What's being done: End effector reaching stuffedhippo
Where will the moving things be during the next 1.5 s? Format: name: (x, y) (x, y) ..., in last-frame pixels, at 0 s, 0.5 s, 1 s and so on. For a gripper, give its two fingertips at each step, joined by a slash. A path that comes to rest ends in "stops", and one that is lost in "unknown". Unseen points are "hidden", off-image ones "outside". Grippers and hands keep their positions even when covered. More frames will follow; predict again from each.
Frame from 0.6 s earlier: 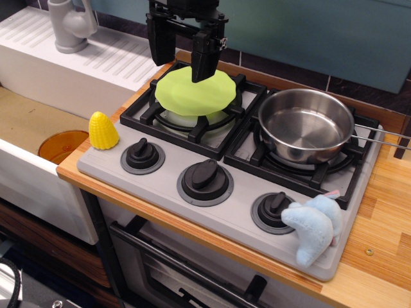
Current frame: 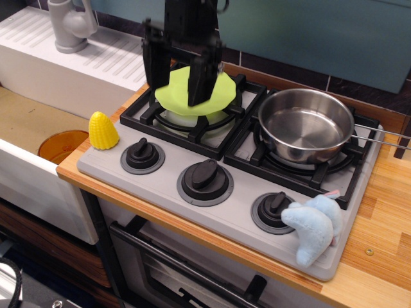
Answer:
black robot gripper: (156, 89)/(195, 105) (182, 108)/(231, 126) (233, 117)/(288, 133) (262, 146)/(319, 163)

